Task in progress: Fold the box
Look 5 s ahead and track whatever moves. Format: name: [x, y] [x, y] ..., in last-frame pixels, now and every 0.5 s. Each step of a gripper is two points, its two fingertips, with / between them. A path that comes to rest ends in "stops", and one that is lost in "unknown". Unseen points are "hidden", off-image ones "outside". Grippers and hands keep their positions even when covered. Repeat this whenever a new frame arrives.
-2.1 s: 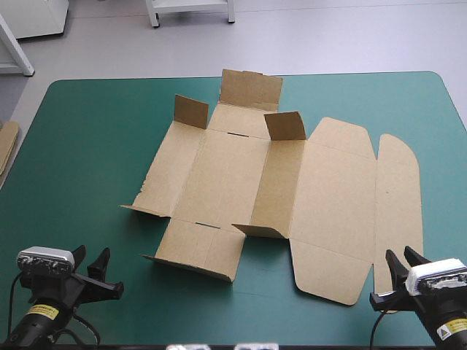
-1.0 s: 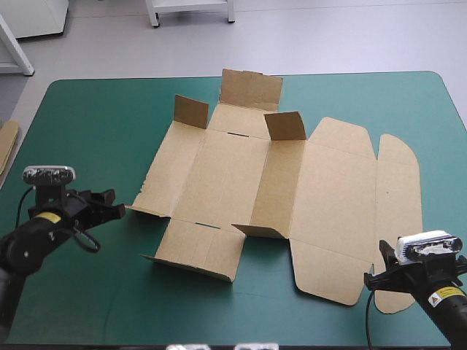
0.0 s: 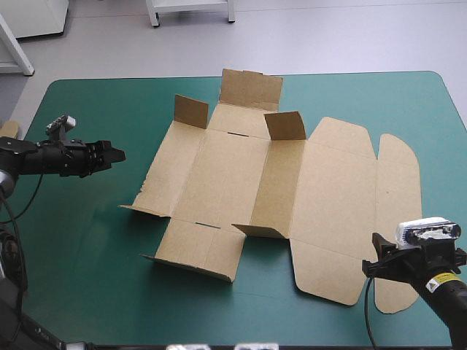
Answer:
brown cardboard box: [283, 192] [283, 192] [283, 192] [299, 193] [303, 193] [302, 193] [291, 199] [269, 210] [246, 222] [254, 228] [255, 232]
left gripper: [125, 155]/[120, 160] [145, 160]/[139, 167] [164, 167]/[155, 174] [180, 173]/[174, 176] [191, 163]/[188, 166] [192, 176]/[188, 179] [181, 174]/[177, 176] [203, 150]/[201, 149] [227, 124]/[227, 120] [235, 133]/[235, 128] [234, 141]/[234, 136]
right gripper: [374, 233]/[399, 230] [374, 238]/[398, 234] [381, 227]/[406, 222] [382, 228]/[406, 223] [382, 228]/[406, 223] [382, 228]/[406, 223] [382, 228]/[406, 223] [381, 227]/[406, 222] [380, 225]/[405, 220] [378, 217]/[402, 213] [369, 202]/[392, 199]

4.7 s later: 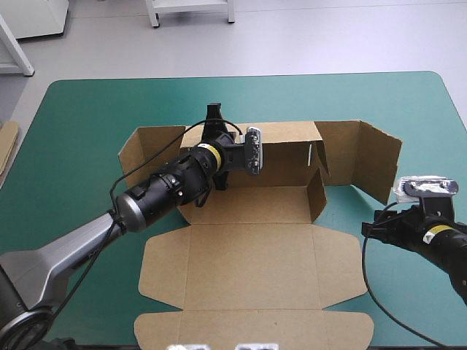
right gripper: [377, 211]/[401, 209] [363, 195]/[385, 192] [357, 171]/[377, 167] [351, 146]/[370, 142] [347, 103]/[367, 101] [340, 108]/[361, 107] [341, 126]/[361, 126] [345, 141]/[362, 140] [330, 163]/[347, 156] [316, 170]/[336, 156] [308, 168]/[330, 153]

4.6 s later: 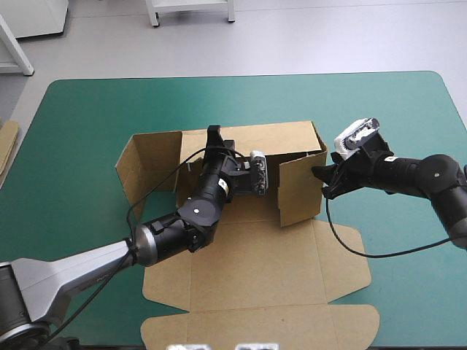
brown cardboard box: [247, 234] [247, 233] [247, 233] [246, 232] [253, 237] [261, 243] [263, 244] [263, 244] [280, 226] [287, 224] [290, 222]
left gripper: [229, 146]/[229, 141] [229, 145]/[229, 140] [228, 145]/[228, 140] [226, 142]/[226, 137] [241, 143]/[241, 137] [265, 155]/[261, 137] [229, 108]/[208, 87] [96, 83]/[68, 80] [74, 136]/[52, 141] [81, 151]/[62, 159] [86, 157]/[68, 166]
right gripper: [312, 170]/[333, 155] [306, 167]/[328, 152] [300, 163]/[323, 149] [303, 158]/[321, 148] [305, 156]/[318, 149] [304, 157]/[315, 151] [304, 157]/[314, 151] [304, 157]/[315, 151] [326, 133]/[334, 130] [325, 127]/[333, 125] [323, 129]/[333, 126]

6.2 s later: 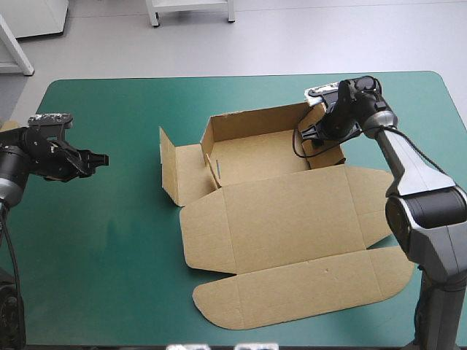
brown cardboard box: [288, 216] [295, 207] [299, 196] [289, 175] [294, 175] [299, 174] [301, 174] [285, 177] [277, 184] [274, 193] [268, 202]
left gripper: [91, 160]/[72, 168] [91, 157]/[72, 166] [98, 154]/[82, 164] [140, 147]/[136, 155] [168, 126]/[164, 134] [195, 105]/[192, 113] [219, 101]/[216, 108] [222, 116]/[212, 122] [215, 128]/[204, 130] [211, 137]/[202, 136] [207, 142]/[198, 142]
right gripper: [316, 144]/[336, 139] [331, 130]/[345, 127] [344, 115]/[353, 111] [348, 93]/[356, 89] [346, 92]/[354, 89] [345, 91]/[353, 88] [343, 92]/[351, 90] [328, 101]/[336, 98] [320, 110]/[328, 108] [319, 120]/[327, 119] [313, 132]/[321, 131]

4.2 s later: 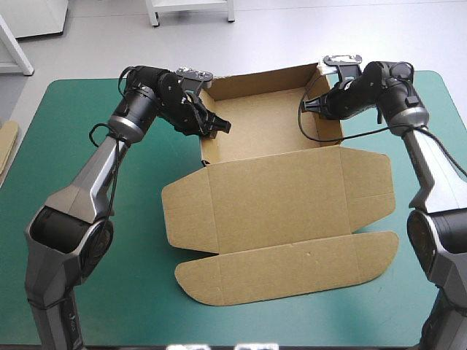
brown cardboard box: [278, 187] [271, 197] [265, 206] [260, 213] stops
left gripper: [214, 134]/[204, 133] [209, 139]/[200, 139] [205, 144]/[197, 144] [203, 148]/[195, 148] [204, 149]/[197, 149] [211, 146]/[192, 144] [209, 122]/[187, 125] [186, 118]/[171, 126] [128, 168]/[136, 179] [70, 218]/[101, 232] [53, 233]/[91, 248]
right gripper: [322, 114]/[330, 112] [316, 125]/[324, 124] [311, 137]/[319, 136] [306, 145]/[314, 144] [306, 147]/[314, 146] [303, 142]/[319, 140] [306, 129]/[326, 127] [310, 120]/[332, 117] [311, 123]/[332, 120] [312, 126]/[333, 122] [305, 136]/[325, 133]

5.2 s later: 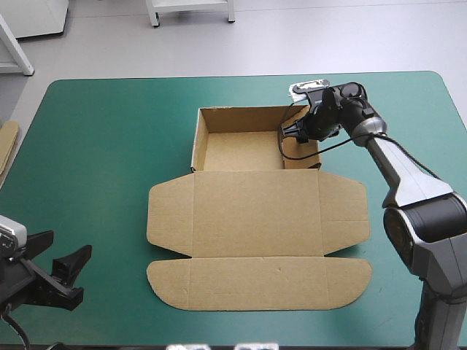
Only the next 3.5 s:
brown cardboard box: [258, 212] [282, 220] [342, 210] [403, 201] [408, 202] [413, 203] stops
left gripper: [53, 233]/[91, 248] [53, 233]/[91, 248] [53, 233]/[91, 248] [53, 233]/[91, 248] [50, 232]/[88, 246] [46, 227]/[84, 242] [38, 210]/[79, 222] [59, 211]/[93, 221]
right gripper: [300, 141]/[320, 139] [314, 143]/[323, 141] [389, 140]/[394, 139] [466, 137]/[466, 136] [462, 139]/[466, 139] [448, 134]/[458, 134] [385, 97]/[405, 93] [342, 154]/[370, 139]

